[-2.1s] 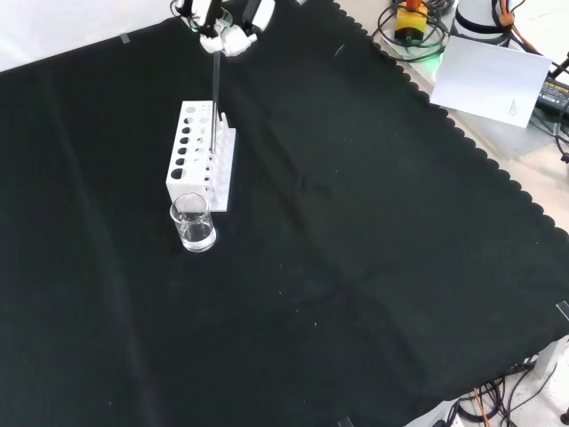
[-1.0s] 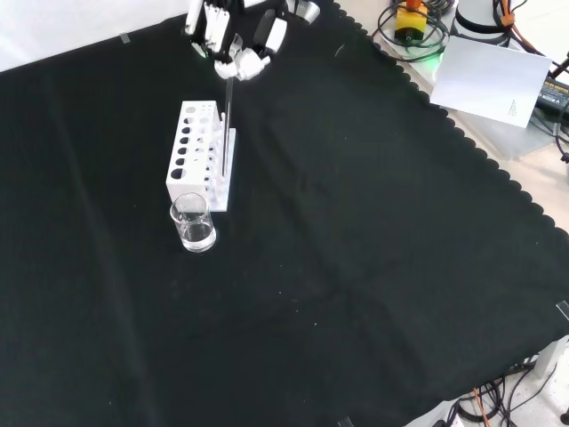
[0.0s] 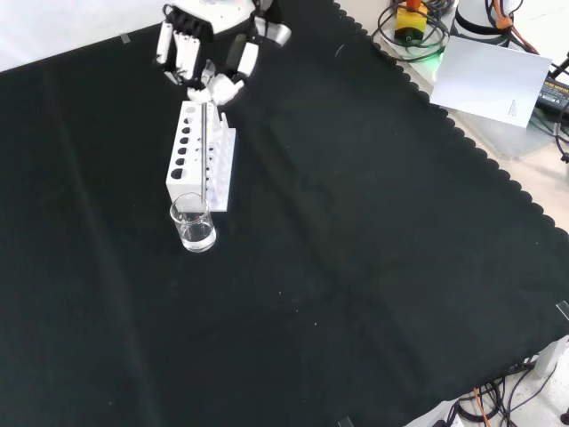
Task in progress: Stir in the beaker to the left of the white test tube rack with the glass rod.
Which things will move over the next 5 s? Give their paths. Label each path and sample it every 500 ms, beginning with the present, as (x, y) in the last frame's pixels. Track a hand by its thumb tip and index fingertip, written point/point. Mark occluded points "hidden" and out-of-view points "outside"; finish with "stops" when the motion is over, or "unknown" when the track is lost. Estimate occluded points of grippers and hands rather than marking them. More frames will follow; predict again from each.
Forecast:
glass stirring rod: (204, 142) (185, 152) (174, 151) (170, 141) (174, 136) (182, 136) (184, 139) (186, 141) (187, 154) (188, 167) (192, 175)
white five-fingered robot hand: (213, 95)/(200, 96) (192, 104)/(179, 106) (183, 104)/(171, 106) (182, 95)/(169, 96) (187, 90)/(174, 91) (194, 91)/(181, 92) (196, 93)/(183, 93) (197, 94)/(185, 95) (198, 109)/(186, 109) (199, 123)/(187, 124) (200, 131)/(188, 131)

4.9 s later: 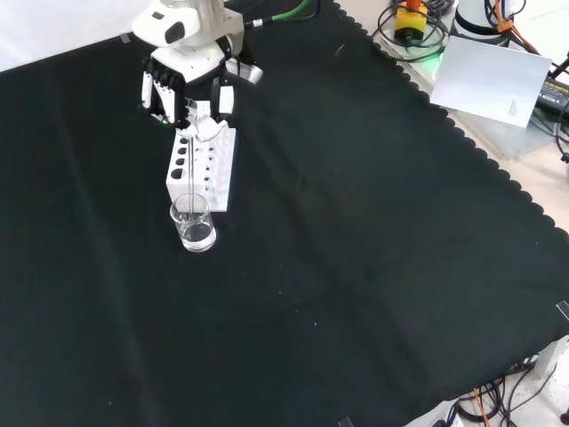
glass stirring rod: (191, 175) (195, 174) (203, 181) (189, 183) (178, 175) (188, 171) (185, 174) (181, 178) (186, 178) (202, 171) (193, 174)
white five-fingered robot hand: (199, 132)/(187, 132) (204, 130)/(191, 130) (213, 140)/(201, 141) (197, 143)/(185, 144) (181, 134)/(169, 134) (195, 128)/(182, 128) (191, 133)/(179, 133) (187, 138)/(175, 138) (193, 137)/(180, 137) (212, 127)/(198, 127) (201, 132)/(188, 132)

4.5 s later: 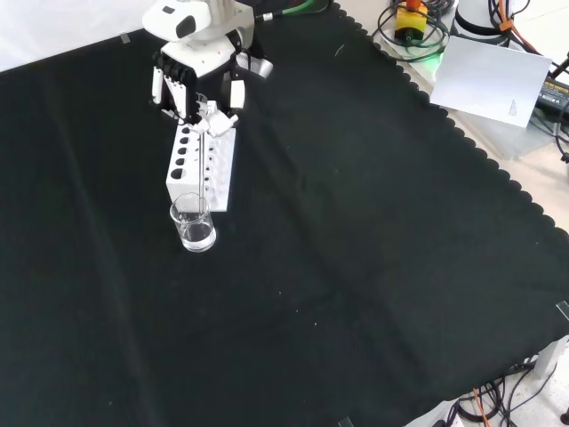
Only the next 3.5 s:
glass stirring rod: (202, 171) (193, 174) (185, 177) (191, 177) (199, 180) (191, 188) (180, 186) (187, 180)
white five-fingered robot hand: (212, 127)/(198, 127) (201, 132)/(188, 132) (191, 136)/(178, 137) (197, 137)/(184, 137) (207, 141)/(194, 142) (198, 150)/(186, 151) (186, 150)/(174, 151) (195, 140)/(182, 141)

